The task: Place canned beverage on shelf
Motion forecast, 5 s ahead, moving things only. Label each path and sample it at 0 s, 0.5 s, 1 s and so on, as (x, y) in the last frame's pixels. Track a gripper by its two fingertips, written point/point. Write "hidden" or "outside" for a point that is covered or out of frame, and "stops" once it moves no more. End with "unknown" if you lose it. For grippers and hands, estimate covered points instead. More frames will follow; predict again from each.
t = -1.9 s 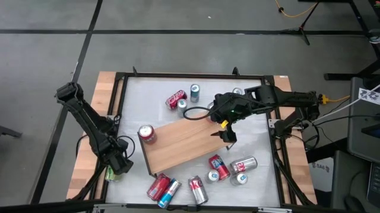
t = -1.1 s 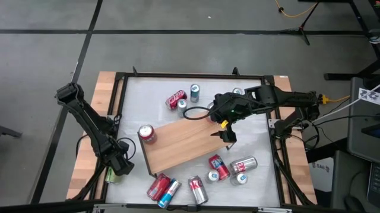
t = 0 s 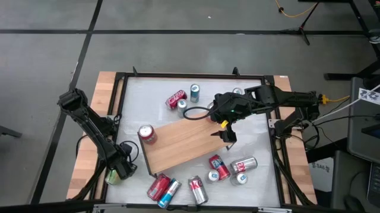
light green can: (115, 176) (116, 182) (112, 196) (126, 197) (169, 166) (197, 136) (206, 130) stops
robot's left gripper: (115, 164)/(125, 170) (118, 171)/(127, 177) (114, 183)/(123, 190) (126, 187)/(134, 193) (176, 152)/(179, 162) (201, 121)/(206, 134) (207, 120)/(213, 132) (207, 121)/(214, 134) (207, 121)/(214, 134) stops
robot's right gripper: (211, 135)/(208, 116) (211, 135)/(208, 116) (211, 135)/(208, 116) (217, 131)/(213, 111) (221, 128)/(217, 108) stops

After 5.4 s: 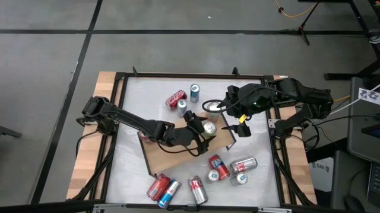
robot's left gripper: (208, 118)/(216, 135) (205, 112)/(213, 129) (201, 100)/(212, 115) (192, 94)/(202, 111) (194, 106)/(201, 123) (196, 110)/(201, 127) (197, 116)/(201, 134) (197, 118)/(200, 137) (195, 114)/(198, 133) stops
robot's right gripper: (221, 129)/(217, 108) (221, 129)/(217, 108) (221, 135)/(219, 115) (219, 138)/(222, 119) (215, 137)/(221, 120) (214, 134)/(221, 116) (215, 131)/(223, 114) (216, 132)/(223, 114) (211, 137)/(216, 117) (203, 139)/(206, 120) (202, 141)/(205, 122)

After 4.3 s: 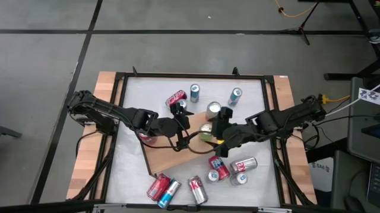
light green can: (206, 133) (207, 132) (208, 132) (209, 132) (213, 131) (220, 130) stops
robot's right gripper: (205, 142)/(208, 122) (202, 139)/(206, 120) (201, 141)/(205, 122) (202, 139)/(205, 125) (207, 138)/(209, 125) (217, 136)/(218, 123) (217, 132)/(218, 119) (217, 133)/(218, 120) (218, 133)/(218, 120) (219, 134)/(220, 119) (221, 135)/(221, 117)

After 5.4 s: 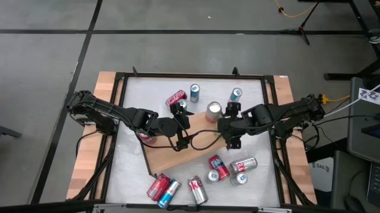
robot's left gripper: (195, 114)/(198, 133) (195, 114)/(198, 133) (195, 114)/(199, 133) (199, 113)/(203, 133) (194, 111)/(196, 132) (177, 102)/(179, 123) (156, 95)/(157, 115) (152, 92)/(154, 112) stops
robot's right gripper: (223, 134)/(223, 117) (225, 133)/(226, 116) (225, 130)/(227, 111) (222, 129)/(224, 110) (219, 131)/(221, 111) (215, 143)/(214, 124) (214, 164)/(211, 144) (217, 184)/(214, 164) (211, 190)/(214, 171) (208, 188)/(212, 170) (209, 183)/(213, 166)

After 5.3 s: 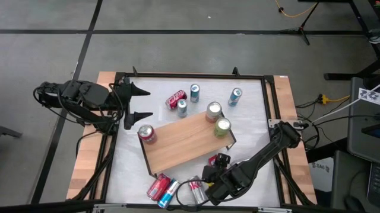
slim silver-blue can: hidden hidden hidden (201, 175) (197, 170) (196, 146) (199, 123) (200, 115) stops
red soda can with blue patch: (219, 167) (219, 167) (218, 167) hidden (214, 170) (210, 173) (207, 174) stops
robot's right gripper: (209, 184)/(213, 167) (209, 184)/(213, 169) (209, 181)/(211, 172) (205, 177)/(207, 167) (198, 173)/(198, 161) (199, 148)/(196, 137) (205, 121)/(201, 111) (203, 118)/(199, 108) (202, 119)/(198, 110) (202, 120)/(197, 109) (199, 118)/(194, 107)

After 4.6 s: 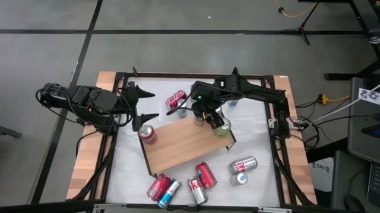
robot's right gripper: (202, 120)/(197, 109) (199, 118)/(194, 107) (202, 119)/(197, 107) (202, 119)/(197, 107) (203, 120)/(196, 107) (201, 119)/(194, 102) (204, 120)/(198, 102) (219, 150)/(214, 130) (233, 178)/(233, 158) (241, 183)/(241, 164) (243, 190)/(239, 171)

